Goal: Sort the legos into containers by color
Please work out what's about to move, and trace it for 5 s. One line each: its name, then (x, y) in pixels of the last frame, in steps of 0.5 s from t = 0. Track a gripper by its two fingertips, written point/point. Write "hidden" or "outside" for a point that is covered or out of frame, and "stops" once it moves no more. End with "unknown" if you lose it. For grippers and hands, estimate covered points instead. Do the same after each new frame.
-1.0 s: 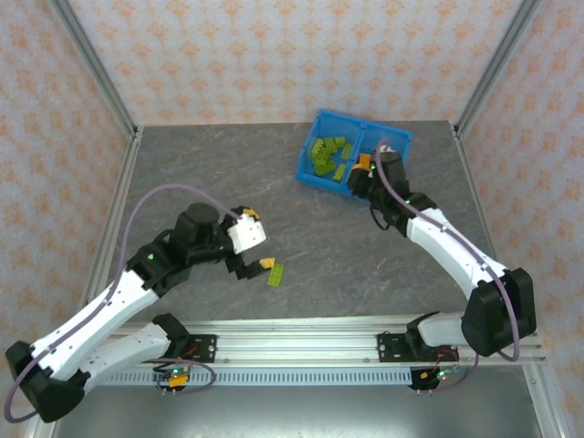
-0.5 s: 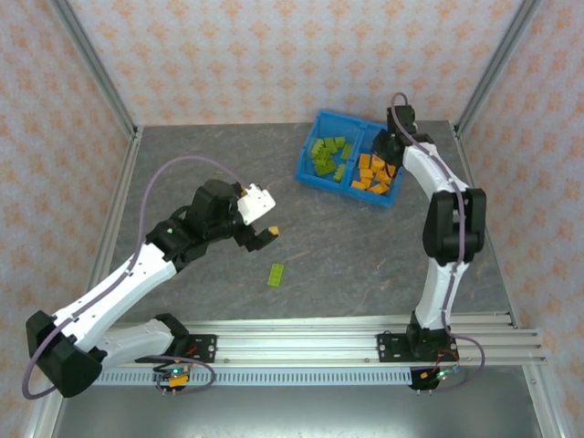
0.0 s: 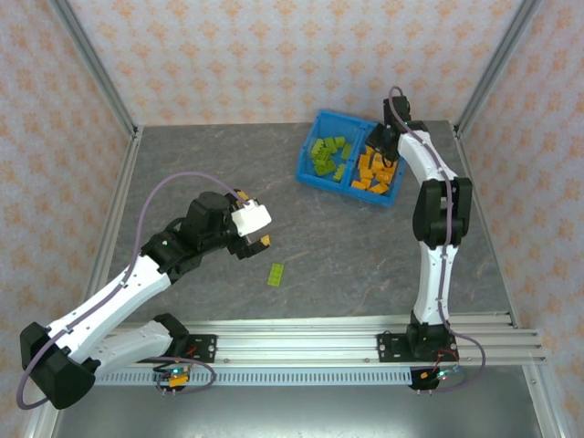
flat green lego brick: (276, 275) (276, 275) (276, 275) (276, 275) hidden hidden hidden hidden (339, 156) stops
robot's left gripper: (248, 201)/(266, 235) (217, 190)/(244, 216) (191, 183)/(224, 202) (192, 182)/(224, 203) (206, 185)/(235, 208) (249, 207)/(262, 243) (251, 205)/(267, 238) (247, 202)/(265, 234) (241, 199)/(262, 230) (216, 184)/(247, 209) (172, 223)/(209, 225)
robot's right gripper: (372, 142)/(384, 150) (323, 191)/(342, 198) (268, 272)/(293, 274) (270, 277)/(292, 276) (300, 271)/(308, 271) (331, 220)/(339, 222) (333, 142)/(340, 145) (334, 136)/(345, 141) (337, 127)/(352, 133) (394, 190)/(426, 201) (419, 208)/(448, 224)

